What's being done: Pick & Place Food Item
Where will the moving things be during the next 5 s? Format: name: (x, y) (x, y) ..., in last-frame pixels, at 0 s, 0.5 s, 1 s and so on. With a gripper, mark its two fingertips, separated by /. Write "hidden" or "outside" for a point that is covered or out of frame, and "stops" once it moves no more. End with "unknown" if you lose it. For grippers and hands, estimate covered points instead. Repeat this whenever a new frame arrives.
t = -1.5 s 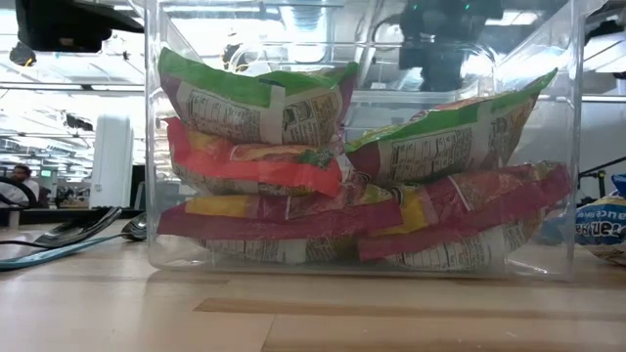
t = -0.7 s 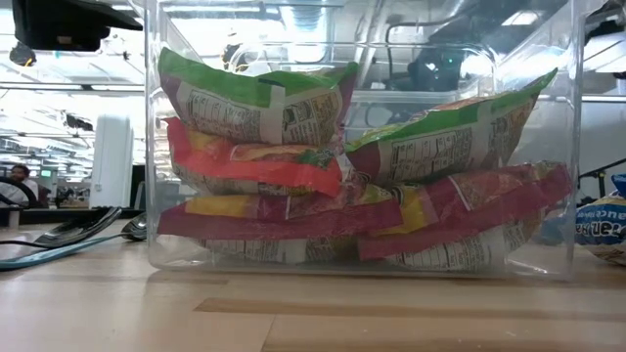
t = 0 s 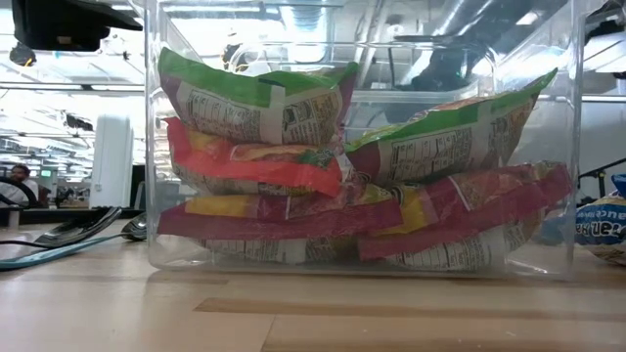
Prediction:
robot's left gripper: (132, 20)/outside (135, 4)/outside (136, 4)/outside (138, 6)/outside outside outside outside outside outside outside outside
robot's right gripper: (436, 203)/(433, 203) (426, 213)/(426, 210) (448, 224)/(448, 221) (456, 196)/(456, 196) (462, 56)/(460, 74) outside outside outside outside outside outside

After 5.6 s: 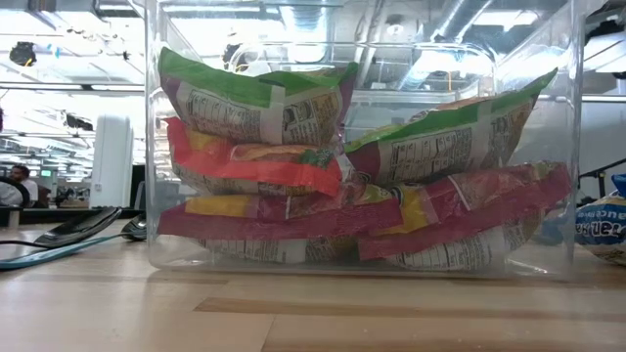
robot's left gripper: outside outside (307, 66)/(311, 57) (310, 108)/(310, 107) (309, 143)/(308, 142) (305, 165)/(305, 164) (306, 169)/(306, 167) (299, 189)/(298, 187) (302, 189)/(302, 186) (307, 151)/(308, 147) (304, 13)/outside

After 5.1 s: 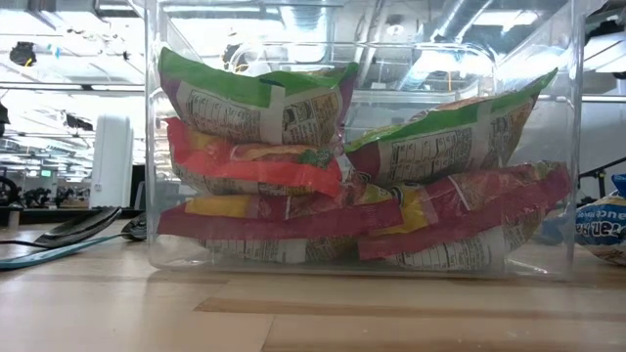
robot's right gripper: outside outside/(546, 6) (566, 41)/(608, 58) (581, 133)/outside (595, 215)/outside (600, 242)/outside outside (612, 234)/(613, 234) (567, 161)/(568, 161) (501, 75)/(501, 75) (420, 43)/(420, 43)

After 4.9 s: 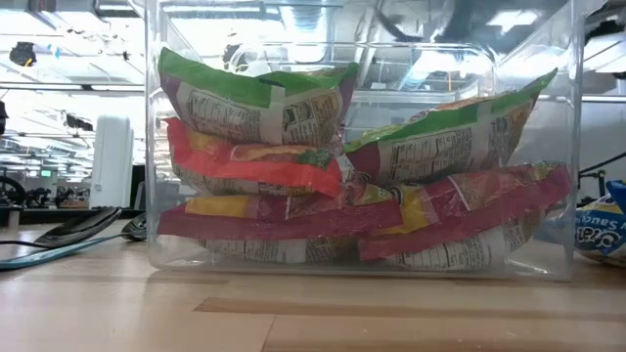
robot's left gripper: outside (183, 66)/(192, 29) (144, 94)/(152, 48) (137, 92)/(144, 39) (133, 84)/(137, 26) (140, 79)/(144, 18) (141, 78)/(145, 17) (142, 77)/(147, 16) (146, 74)/(150, 12) (151, 76)/(156, 16) (157, 71)/(162, 8)
robot's right gripper: (439, 48)/(439, 48) (368, 21)/(367, 21) (345, 97)/(345, 97) (332, 139)/(331, 139) (343, 153)/(343, 153) (340, 164)/(340, 164) (341, 173)/(340, 173) (340, 163)/(338, 165) (375, 33)/(374, 34) (404, 56)/(404, 56) (394, 96)/(394, 96)

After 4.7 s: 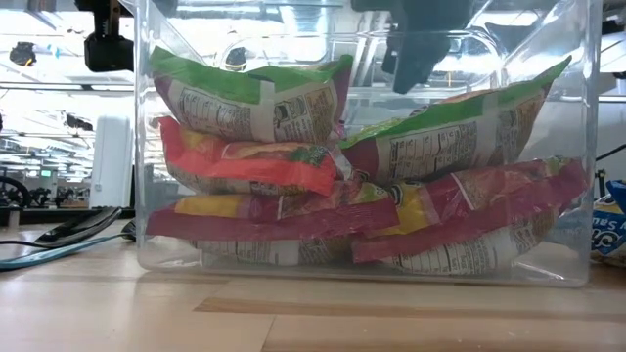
black spoon: (61, 231) (61, 231) (61, 231) (61, 231) (61, 231) (61, 231) (61, 231) (58, 231) (56, 218) (83, 167) (146, 89)
robot's left gripper: (152, 75)/(158, 15) (157, 71)/(162, 8) (156, 70)/(162, 8) (141, 71)/(155, 5) outside/(29, 94) outside outside outside outside (47, 180)/(48, 179) (143, 99)/(144, 98)
robot's right gripper: (401, 86)/(401, 86) (388, 101)/(388, 101) (389, 98)/(389, 98) outside outside outside outside outside outside outside outside

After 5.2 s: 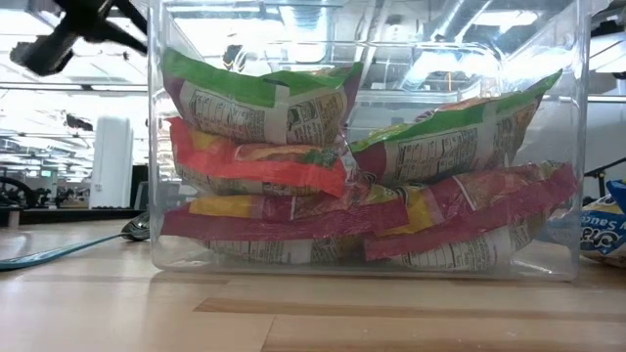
black spoon: (170, 59) (199, 14) (224, 8) (249, 3) (273, 3) (297, 3) (313, 3) hidden (344, 10) (328, 25) (411, 45)
robot's left gripper: (170, 63)/(170, 63) (221, 19)/(222, 18) (244, 3)/(244, 2) outside outside outside outside outside outside outside outside
robot's right gripper: outside outside outside outside outside/(282, 1) outside/(282, 1) (283, 3)/(283, 3) outside (306, 15)/(306, 15) (388, 38)/(388, 38) (409, 94)/(409, 94)

